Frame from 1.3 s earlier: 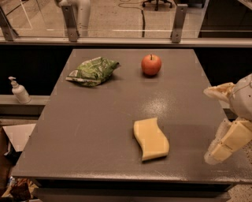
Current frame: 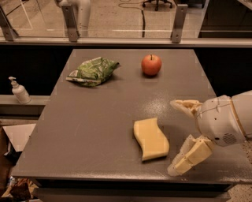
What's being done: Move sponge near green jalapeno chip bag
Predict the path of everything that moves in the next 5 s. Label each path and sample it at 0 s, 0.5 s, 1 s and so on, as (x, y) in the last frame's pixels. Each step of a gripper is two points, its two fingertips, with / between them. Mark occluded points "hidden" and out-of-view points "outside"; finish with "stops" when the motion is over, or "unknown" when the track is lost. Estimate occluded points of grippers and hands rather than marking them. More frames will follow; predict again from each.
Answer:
yellow sponge: (151, 139) (151, 139) (151, 139) (151, 139) (152, 137) (152, 133) (151, 119) (150, 108) (140, 103) (126, 94) (119, 86)
robot gripper: (171, 103)/(171, 172) (169, 107)/(165, 174) (168, 110)/(160, 176) (164, 115)/(153, 173) (161, 120)/(150, 161) (159, 121)/(149, 150) (159, 109)/(148, 135) (158, 99)/(146, 123) (148, 94)/(135, 119) (134, 86)/(121, 109) (127, 79)/(113, 100)

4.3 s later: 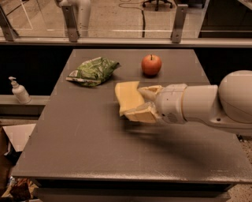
yellow sponge: (130, 99) (121, 88) (116, 83) (113, 81) (109, 80) (106, 80) stops
green jalapeno chip bag: (93, 72) (93, 72) (93, 72) (90, 70) (87, 68) (85, 67) stops
robot gripper: (138, 90)/(125, 114) (129, 81)/(115, 102) (124, 76)/(109, 95) (120, 75)/(106, 92) (117, 74)/(102, 91) (114, 74)/(98, 90) (113, 74)/(97, 90) (115, 74)/(96, 91) (119, 71)/(94, 94) (124, 69)/(93, 97) (135, 70)/(104, 102)

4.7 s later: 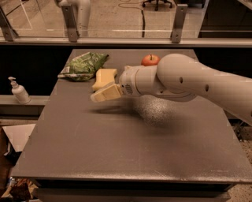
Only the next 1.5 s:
robot gripper: (126, 68)/(92, 98) (140, 71)/(110, 104) (155, 75)/(128, 111) (165, 77)/(140, 115)

